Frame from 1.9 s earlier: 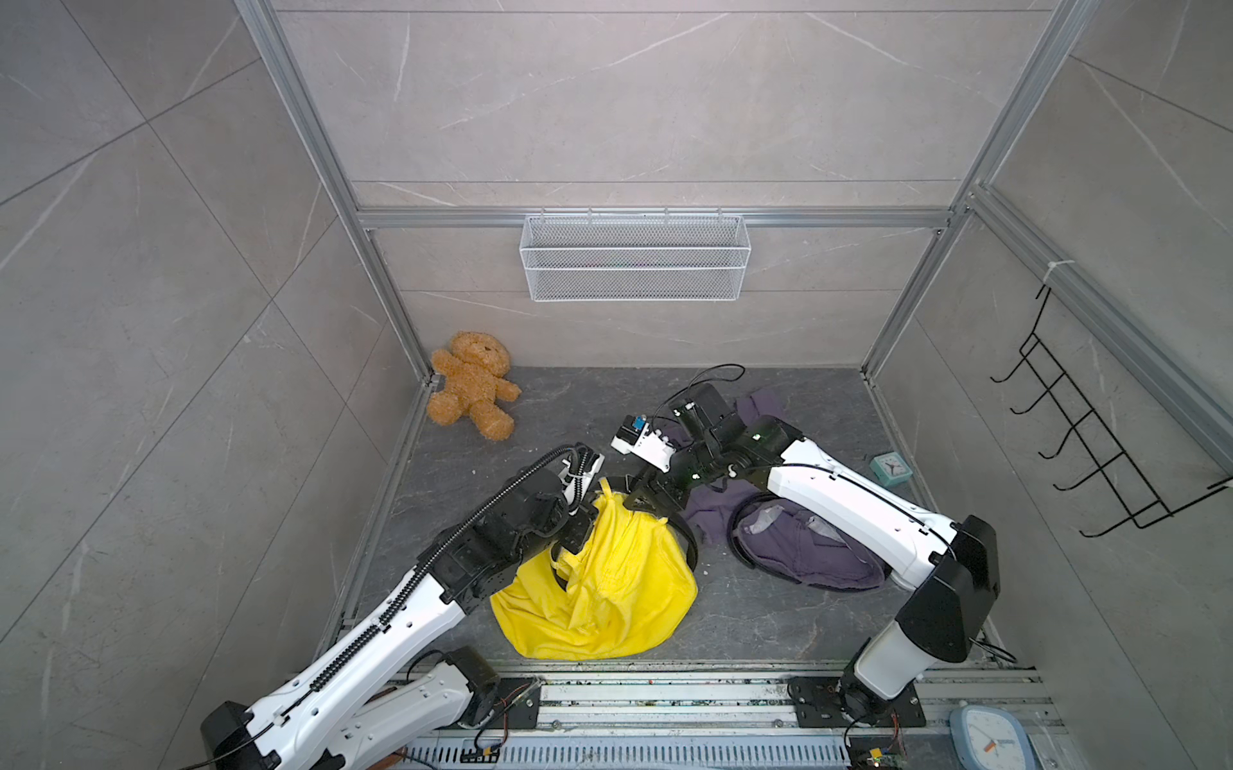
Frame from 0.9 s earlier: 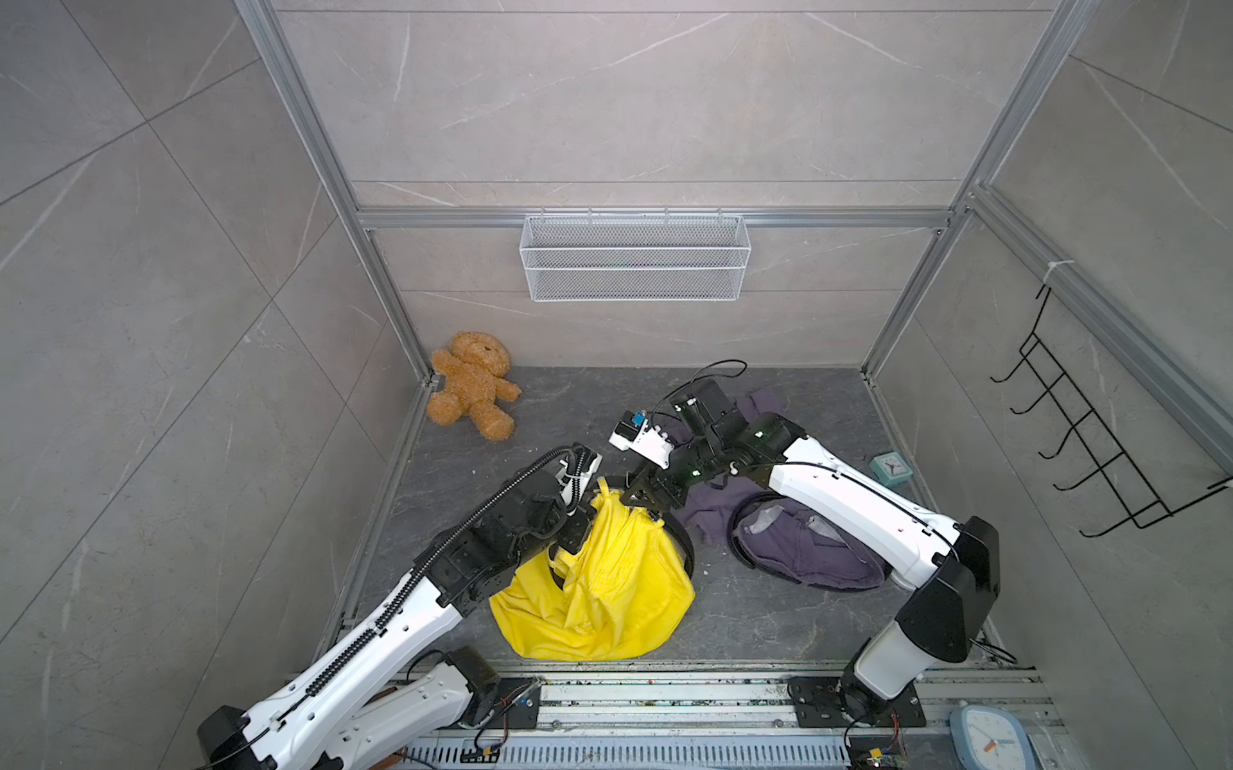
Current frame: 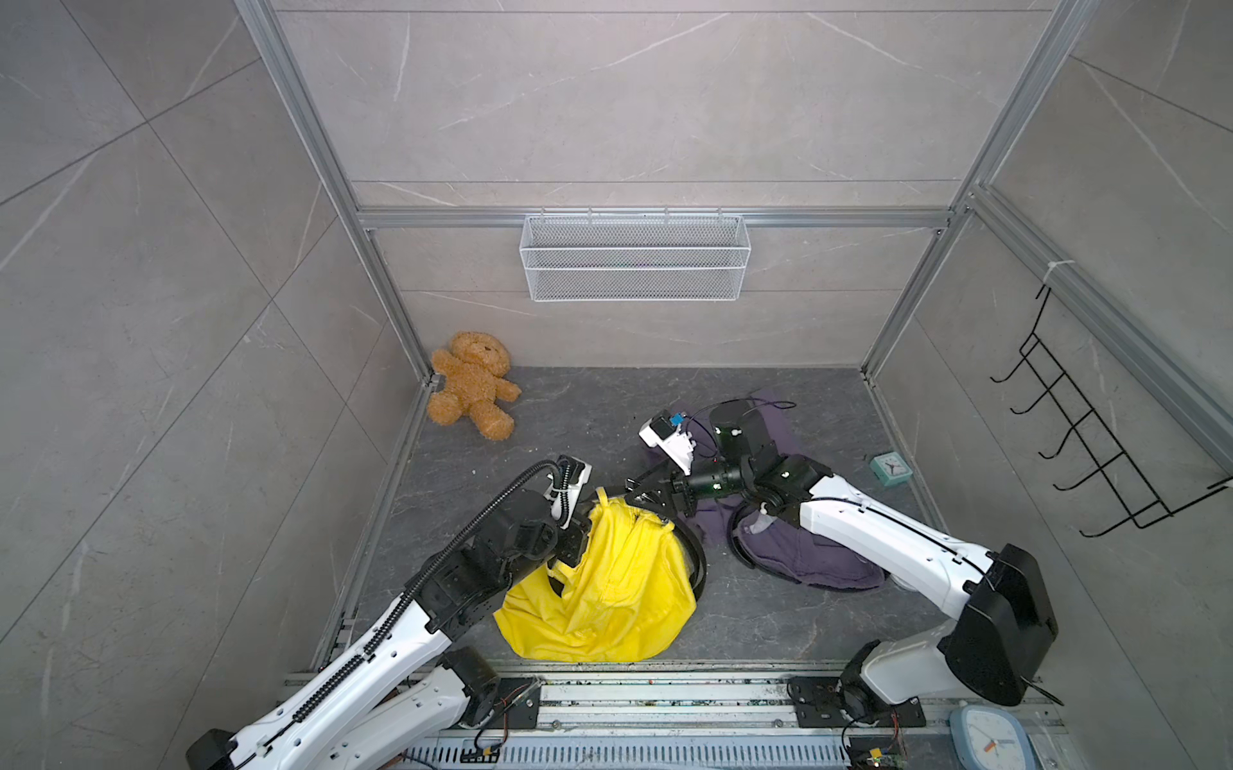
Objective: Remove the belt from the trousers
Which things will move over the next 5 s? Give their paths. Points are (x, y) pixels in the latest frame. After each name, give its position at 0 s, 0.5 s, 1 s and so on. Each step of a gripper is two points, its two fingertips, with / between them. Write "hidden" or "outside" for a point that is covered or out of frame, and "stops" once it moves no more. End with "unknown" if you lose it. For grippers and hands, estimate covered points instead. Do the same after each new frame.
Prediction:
black belt: (630, 535) (616, 526) (608, 521) (603, 518) (604, 519) (605, 520) (605, 522) (605, 524) (613, 527) (620, 531) (624, 533)
robot's left gripper: (586, 504)/(586, 504) (546, 497)/(547, 497) (563, 494)/(564, 494) (587, 494)/(588, 494) (589, 495)/(590, 495) (589, 495)/(590, 495) (587, 495)/(587, 495) (576, 496)/(576, 496) (578, 493)/(579, 493) (593, 491)/(593, 491) (592, 493)/(592, 493)
robot's right gripper: (629, 497)/(636, 482) (652, 471)/(662, 459) (640, 484)/(653, 465) (615, 522)/(626, 483) (619, 512)/(628, 475) (613, 516)/(620, 480) (611, 507)/(616, 486) (615, 501)/(620, 481) (619, 511)/(624, 490) (637, 508)/(644, 491) (639, 506)/(646, 490)

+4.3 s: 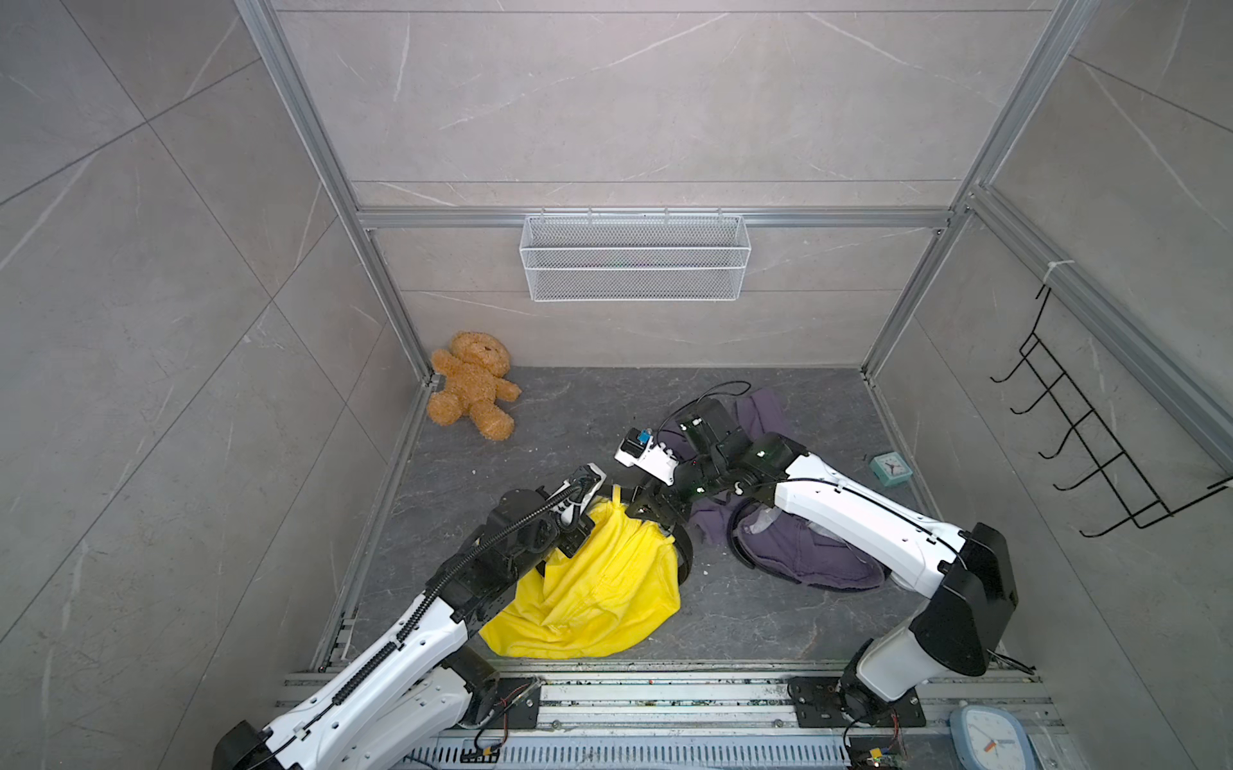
black belt: (618, 529) (622, 532) (626, 535) (625, 527) (618, 529) (600, 524) (580, 517) (583, 516) (591, 516) (604, 517) (636, 520)
robot's left gripper: (589, 491)/(589, 491) (595, 492)/(595, 492) (595, 493)/(596, 493) (595, 487)/(595, 487) (589, 486)/(590, 486) (569, 497)/(569, 497) (520, 495)/(520, 495) (548, 497)/(549, 497) (557, 490)/(557, 490) (541, 489)/(551, 493) (578, 457)/(618, 489)
robot's right gripper: (631, 514)/(637, 495) (641, 504)/(647, 488) (636, 510)/(643, 494) (633, 518)/(647, 493) (623, 510)/(632, 492) (644, 494)/(652, 478) (674, 471)/(674, 470) (649, 510)/(657, 484) (632, 535)/(641, 503) (630, 524)/(636, 503) (649, 516)/(655, 493)

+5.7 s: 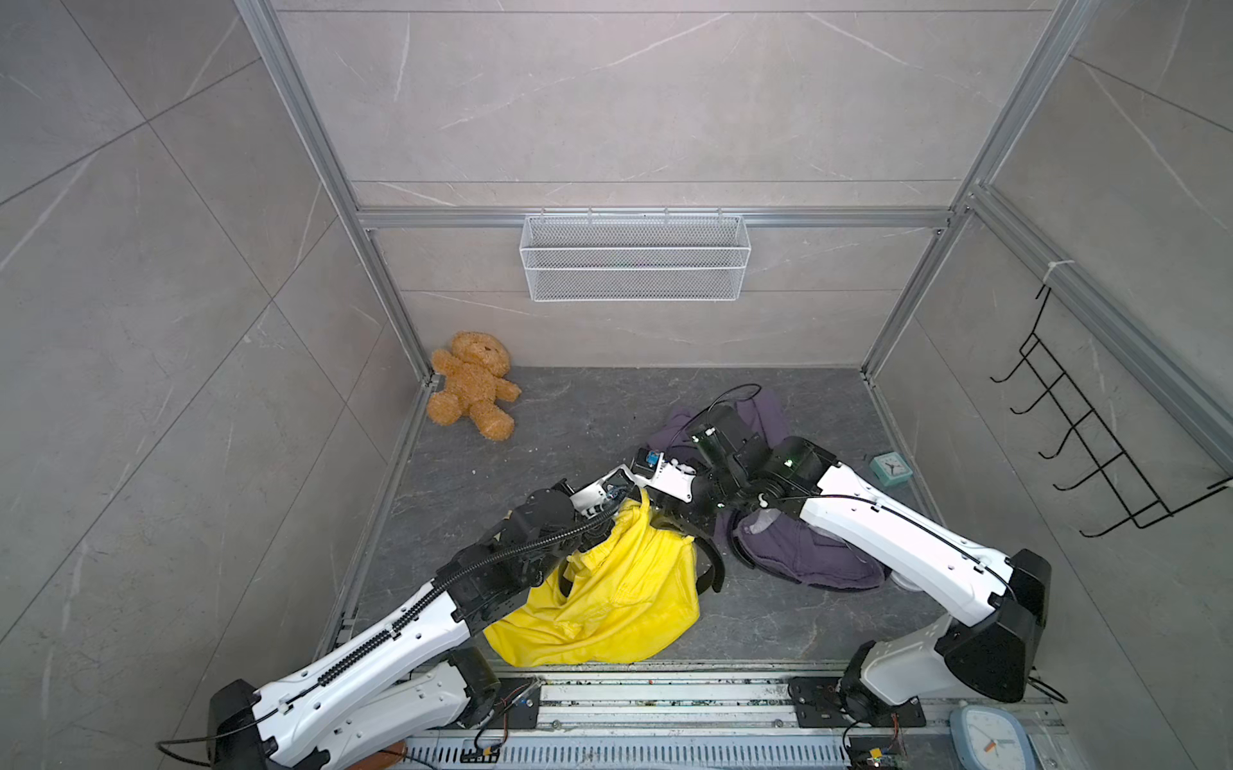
black belt: (642, 533) (626, 535) (620, 535) (616, 535) (614, 535) (611, 534) (605, 536) (603, 541) (605, 544) (618, 545) (619, 545)
robot's left gripper: (608, 484)/(609, 484) (607, 490)/(607, 491) (600, 494)/(600, 494) (589, 489)/(590, 490) (588, 490)/(589, 490) (585, 491)/(585, 491) (563, 500)/(564, 500) (540, 504)/(541, 505) (539, 509)/(539, 510) (569, 486)/(593, 502) (596, 490)/(597, 490)
robot's right gripper: (653, 524)/(658, 502) (635, 530)/(641, 493) (620, 533)/(629, 498) (617, 539)/(628, 501) (612, 531)/(623, 495) (612, 524)/(621, 499) (619, 520)/(626, 496) (633, 508)/(635, 502) (633, 511)/(636, 503) (638, 516)/(641, 506) (637, 532)/(645, 501)

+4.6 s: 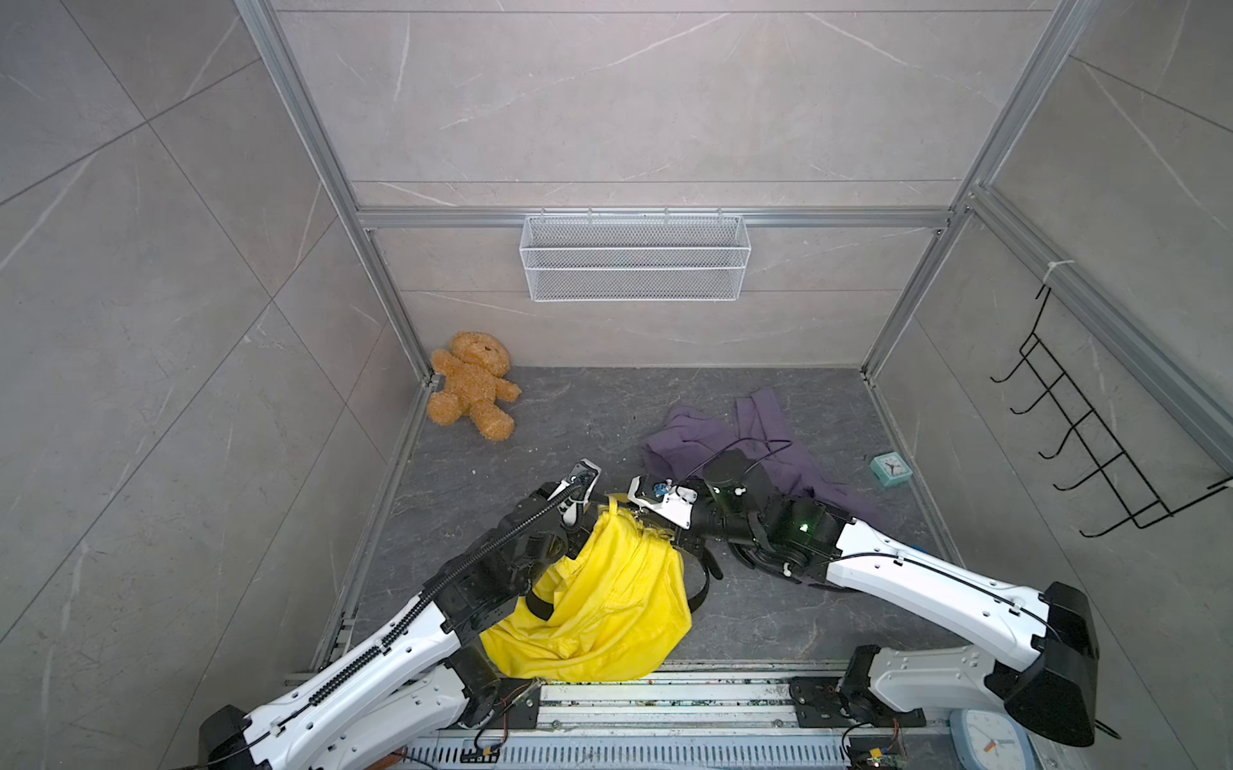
robot's right gripper: (640, 516)/(643, 507) (635, 533)/(644, 498) (621, 537)/(628, 499) (619, 544)/(626, 506) (615, 541)/(624, 503) (616, 534)/(622, 509) (619, 528)/(624, 503) (624, 523)/(629, 500) (614, 530)/(621, 505) stops

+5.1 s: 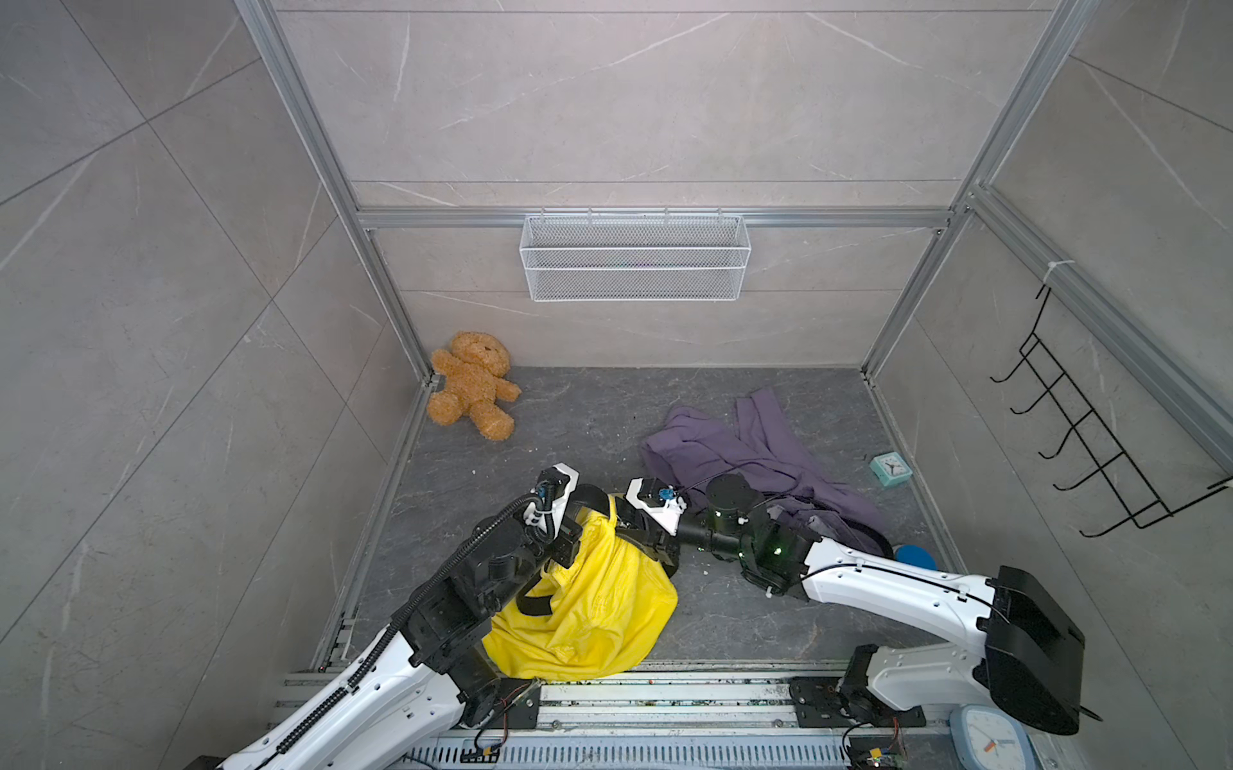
robot's left gripper: (586, 494)/(587, 494) (586, 494)/(587, 494) (576, 497)/(576, 498) (571, 507)/(572, 507) (580, 504)/(581, 504) (584, 503)/(585, 504) (580, 504)/(580, 504) (573, 504)/(573, 504) (557, 508)/(558, 509) (555, 509)/(555, 509) (544, 510)/(545, 510)

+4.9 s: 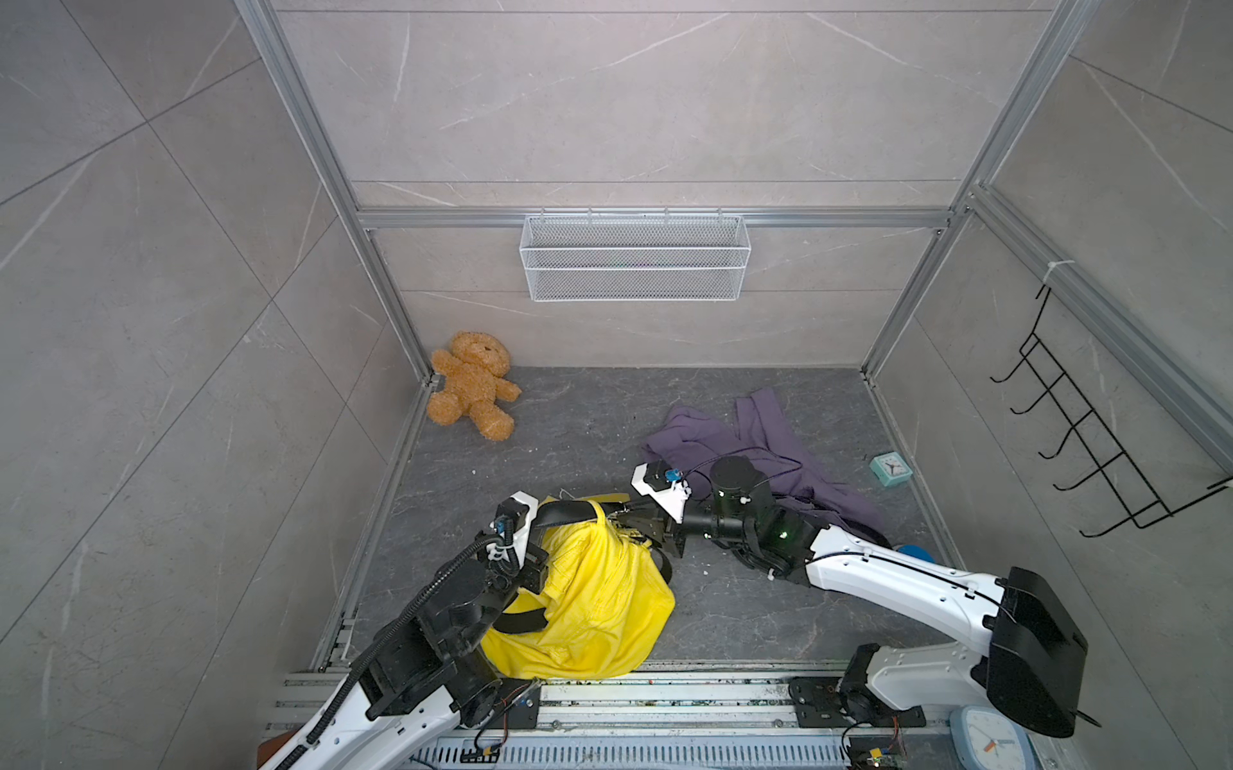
yellow trousers: (578, 595) (578, 591) (580, 587) (579, 587) (576, 585) (579, 583) (589, 577) (611, 566) stops
black belt: (578, 545) (573, 532) (538, 512) (541, 499) (547, 500) (554, 494) (560, 490) (565, 490) (574, 497) stops
robot's left gripper: (546, 511)/(546, 511) (527, 476)/(528, 477) (457, 464)/(459, 464) (464, 455)/(465, 455) (460, 499)/(495, 485) (472, 479)/(511, 463) (539, 444)/(578, 451) (576, 436)/(612, 468) (580, 463)/(612, 497) (591, 470)/(614, 495) (606, 479)/(611, 484)
robot's right gripper: (620, 515)/(623, 507) (642, 511)/(646, 504) (669, 506)/(674, 499) (652, 478)/(656, 473) (655, 484)/(677, 468) (642, 560)/(673, 539) (656, 528)/(658, 524) (646, 487)/(647, 482) stops

